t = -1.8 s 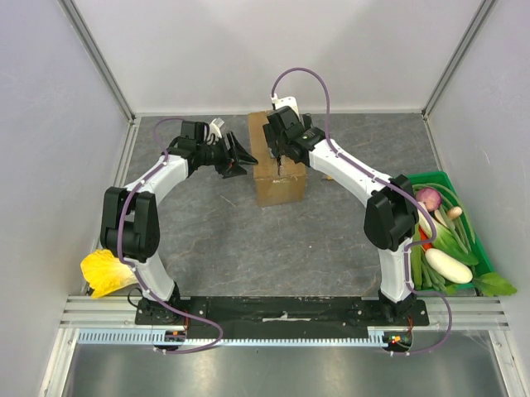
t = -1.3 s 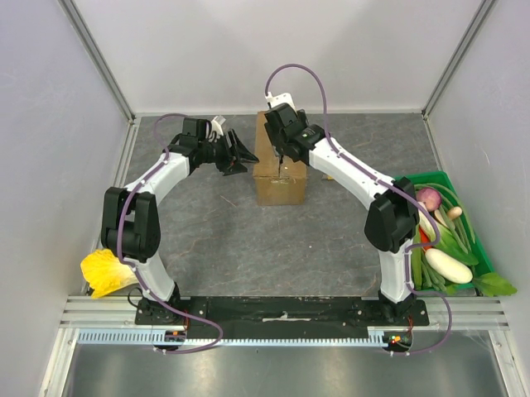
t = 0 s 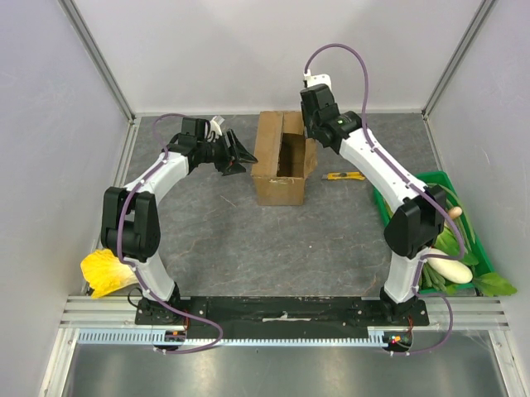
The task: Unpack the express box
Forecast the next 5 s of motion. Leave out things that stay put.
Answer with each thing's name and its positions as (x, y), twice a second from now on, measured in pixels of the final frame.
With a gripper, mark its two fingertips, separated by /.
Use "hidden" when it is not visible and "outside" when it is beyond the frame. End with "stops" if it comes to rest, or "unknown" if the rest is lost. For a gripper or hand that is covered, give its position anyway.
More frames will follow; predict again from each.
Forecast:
brown cardboard box: (282, 161) (282, 161) (282, 161) (282, 161) (282, 161) (282, 162) (279, 167) (269, 175) (267, 176) (266, 178) (263, 178)
robot's left gripper: (246, 170)/(256, 161) (247, 170)/(257, 161) (248, 168)/(257, 160) (249, 169)/(258, 161) (250, 170)/(259, 162) (250, 165)/(260, 159) (250, 156)/(270, 155) (235, 162)/(260, 162) (238, 164)/(264, 164) (238, 163)/(264, 164) (233, 162)/(258, 163)
robot's right gripper: (313, 128)/(325, 125) (318, 124)/(341, 121) (302, 114)/(311, 112) (308, 131)/(313, 131) (310, 143)/(326, 141) (307, 152)/(311, 152) (300, 157)/(300, 157) (291, 165)/(291, 165) (290, 167)/(290, 167) (287, 166)/(287, 166) (286, 166)/(286, 166)

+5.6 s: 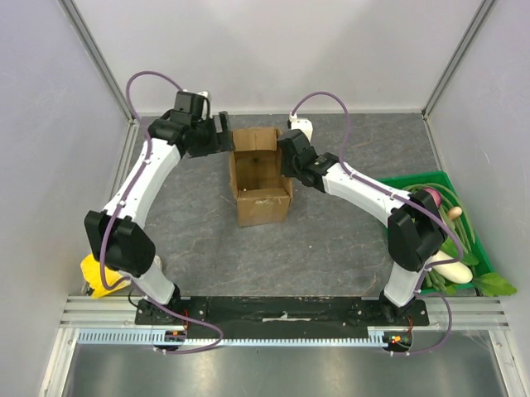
brown cardboard box: (260, 179) (260, 179) (260, 179) (260, 179) (260, 179) (260, 179) (263, 188) (262, 197) (259, 202) (262, 200) (267, 195)
frosted bottle with gold cap: (245, 176) (245, 176) (245, 176) (245, 176) (245, 176) (247, 178) (258, 182) (259, 192) (256, 197) (257, 196) (261, 191)
robot's left gripper: (209, 153)/(234, 148) (198, 165)/(219, 159) (219, 169)/(225, 167) (220, 164)/(233, 158) (230, 163)/(242, 157) (237, 164)/(237, 164) (242, 165)/(242, 165) (239, 166)/(249, 169) (198, 173)/(212, 172) (214, 205)/(230, 201) (220, 214)/(235, 209)
robot's right gripper: (286, 166)/(286, 166) (287, 166)/(287, 166) (284, 167)/(284, 167) (285, 167)/(285, 167) (284, 168)/(284, 168) (281, 169)/(284, 169) (279, 157)/(307, 150) (276, 164)/(297, 144) (267, 172)/(286, 149) (270, 174)/(286, 152) (283, 155)/(302, 137)

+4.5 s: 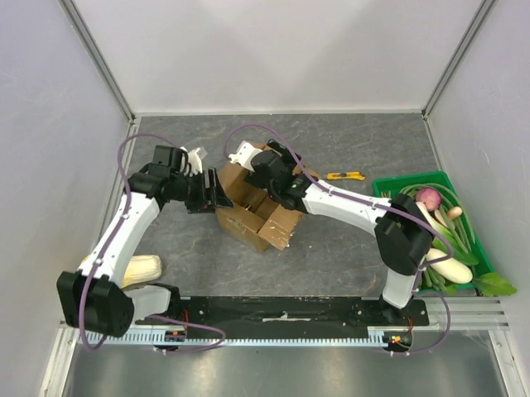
brown cardboard box: (262, 200) (267, 194) (270, 191) (271, 189) (271, 189) (269, 188) (264, 184) (257, 175) (256, 177) (255, 183) (251, 186)
frosted bottle with gold cap: (257, 196) (262, 190) (263, 188) (264, 188) (264, 188) (263, 187) (261, 185) (263, 179) (260, 181) (257, 186) (253, 187)
robot's left gripper: (216, 210)/(232, 205) (220, 215)/(235, 210) (221, 209)/(236, 204) (220, 207)/(235, 202) (220, 207)/(235, 202) (220, 207)/(235, 202) (214, 186)/(231, 182) (201, 165)/(221, 161) (213, 164)/(238, 167) (209, 168)/(231, 175) (201, 178)/(224, 183)
robot's right gripper: (272, 173)/(288, 151) (285, 152)/(305, 135) (300, 137)/(324, 128) (299, 125)/(319, 119) (278, 133)/(295, 122) (282, 153)/(298, 142) (295, 159)/(295, 159) (295, 165)/(298, 165) (282, 173)/(302, 173) stops

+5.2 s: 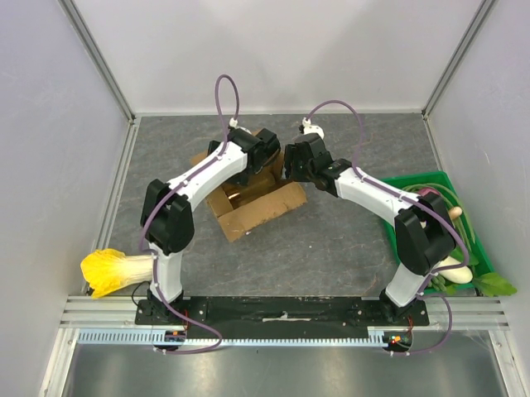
brown cardboard box: (251, 186) (251, 186) (252, 185) (265, 177) (273, 172) stops
frosted bottle with gold cap: (253, 188) (253, 188) (253, 187) (267, 181) (276, 176) stops
robot's left gripper: (203, 176)/(226, 181) (167, 178)/(192, 167) (186, 207)/(197, 200) (213, 195)/(223, 189) (220, 184)/(229, 178) (220, 183)/(229, 177) (218, 183)/(228, 177) (191, 174)/(203, 165) (189, 165)/(201, 155) (217, 165)/(228, 155) (224, 173)/(236, 165)
robot's right gripper: (283, 171)/(299, 172) (283, 165)/(307, 167) (266, 138)/(275, 136) (252, 180)/(255, 179) (250, 184)/(254, 183) (253, 170)/(259, 170) (243, 164)/(252, 163) (223, 172)/(237, 163) (226, 181)/(238, 174) (234, 167)/(254, 155) (260, 154)/(283, 144)

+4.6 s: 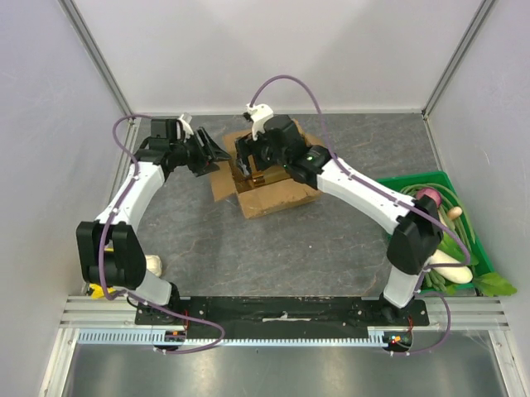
brown cardboard box: (273, 172) (274, 171) (274, 169) (268, 173) (270, 184) (270, 186) (267, 187) (267, 181) (264, 181) (262, 186) (261, 188)
frosted bottle with gold cap: (276, 176) (277, 175) (278, 173) (278, 179) (281, 196) (279, 199) (275, 203) (271, 199) (270, 198) (268, 199) (266, 200)
robot's left gripper: (220, 167)/(230, 157) (225, 173)/(237, 166) (232, 166)/(234, 165) (228, 164)/(228, 164) (226, 158)/(241, 162) (230, 172)/(242, 175) (230, 169)/(230, 169) (229, 158)/(229, 158) (229, 158)/(229, 158) (223, 166)/(223, 166) (221, 171)/(221, 171)
robot's right gripper: (237, 162)/(257, 151) (262, 154)/(284, 145) (273, 155)/(296, 147) (280, 151)/(304, 142) (287, 154)/(311, 143) (288, 156)/(312, 145) (281, 160)/(303, 148) (267, 171)/(280, 157) (259, 180)/(264, 174) (261, 188)/(261, 188) (258, 199)/(258, 199)

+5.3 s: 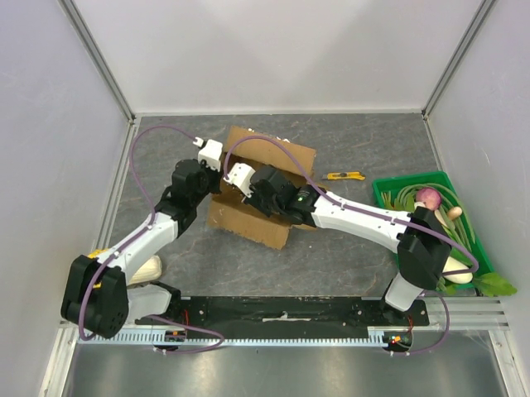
brown cardboard box: (261, 189) (260, 189) (260, 192) (259, 196) (259, 194) (260, 186) (260, 178) (248, 171) (232, 165) (217, 163) (213, 162)
frosted bottle with gold cap: (266, 201) (266, 205) (263, 209) (261, 212) (260, 210) (260, 199) (262, 185) (264, 162) (269, 141) (285, 136) (284, 142)
robot's left gripper: (221, 169)/(221, 169) (224, 157)/(224, 157) (231, 164)/(231, 164) (229, 165)/(229, 165) (227, 164)/(227, 164) (227, 158)/(227, 158) (227, 156)/(227, 156) (221, 159)/(221, 159) (185, 160)/(185, 160) (161, 172)/(182, 166) (180, 124)/(201, 117)
robot's right gripper: (258, 201)/(259, 199) (263, 198)/(266, 194) (258, 213)/(266, 203) (257, 221)/(266, 209) (258, 218)/(265, 209) (258, 206)/(266, 197) (256, 191)/(265, 182) (254, 162)/(266, 154) (265, 134)/(278, 129) (282, 128)/(297, 125) (283, 139)/(296, 134)

